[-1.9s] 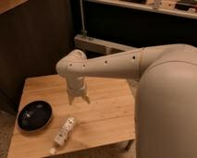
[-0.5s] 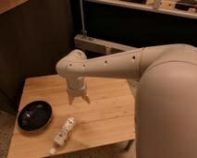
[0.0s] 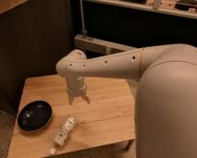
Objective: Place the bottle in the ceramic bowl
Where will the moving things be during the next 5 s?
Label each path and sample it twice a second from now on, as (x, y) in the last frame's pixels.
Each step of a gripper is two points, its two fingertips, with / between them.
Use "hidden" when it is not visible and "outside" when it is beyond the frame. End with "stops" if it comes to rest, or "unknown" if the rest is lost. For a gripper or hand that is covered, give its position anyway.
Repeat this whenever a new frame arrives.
robot's right gripper: (70, 102)/(89, 100) (70, 102)/(89, 100) (72, 100)/(91, 102) (72, 101)/(91, 101) (84, 105)/(100, 114) (83, 104)/(98, 114) (77, 101)/(93, 109) (75, 102)/(91, 110) (75, 102)/(91, 110) (73, 107)/(88, 116) (71, 111)/(85, 121)

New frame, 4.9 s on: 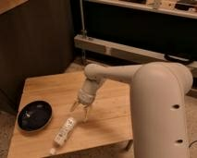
plastic bottle with white label: (64, 134) (64, 134) (64, 134) (64, 134) (64, 134) (61, 133) (53, 126) (45, 120) (39, 118) (36, 115) (37, 112)
robot's right gripper: (71, 110)/(86, 120) (66, 113)/(81, 123) (59, 117)/(75, 125) (58, 122)/(75, 128) (61, 126)/(75, 130) (65, 127)/(67, 127) (61, 117)/(63, 118) (53, 111)/(54, 111) (45, 112)/(46, 113) (44, 106)/(46, 106) (45, 103)/(47, 104)

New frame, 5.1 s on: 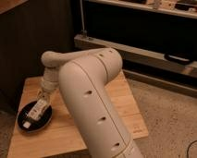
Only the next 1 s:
robot's right gripper: (43, 103)/(48, 105) (37, 99)/(53, 108) (36, 98)/(54, 109)

